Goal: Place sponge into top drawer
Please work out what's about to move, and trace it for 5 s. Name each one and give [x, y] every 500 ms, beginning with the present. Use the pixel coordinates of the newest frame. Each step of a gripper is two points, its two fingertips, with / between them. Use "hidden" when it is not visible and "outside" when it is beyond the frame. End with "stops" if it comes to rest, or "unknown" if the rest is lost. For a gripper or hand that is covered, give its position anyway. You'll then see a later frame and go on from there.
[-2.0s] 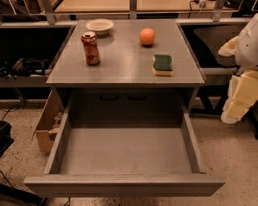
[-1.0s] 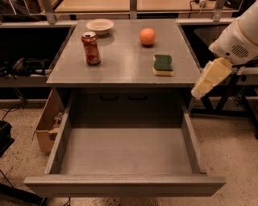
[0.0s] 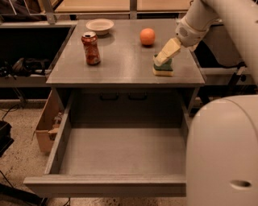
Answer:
green and yellow sponge: [163, 65] [163, 65] [163, 65] [163, 65] [163, 65] [164, 64] [164, 64] [173, 58] [187, 53] [181, 67] [176, 80]
robot gripper with yellow fingers: [157, 63]/[192, 49] [148, 64]/[185, 54] [142, 70]/[177, 61] [147, 69]/[174, 61] [151, 68]/[173, 60] [151, 67]/[173, 60] [152, 67]/[173, 60] [161, 60]/[181, 52] [175, 55]/[191, 47] [168, 70]/[184, 61] [162, 85]/[176, 74]

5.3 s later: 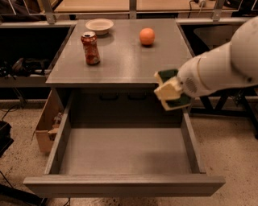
green and yellow sponge: [173, 90] [160, 105] [147, 120] [137, 131] [135, 131] [134, 131] [133, 133] [132, 140] [131, 143] stops
robot gripper with yellow fingers: [158, 95]/[171, 83] [147, 110]/[159, 100] [135, 125]/[147, 116] [127, 136]/[138, 127] [125, 136]/[137, 127] [125, 136]/[136, 128] [123, 138]/[138, 126] [120, 143]/[143, 123] [119, 144]/[145, 121] [136, 138]/[156, 104] [172, 129]/[172, 77]

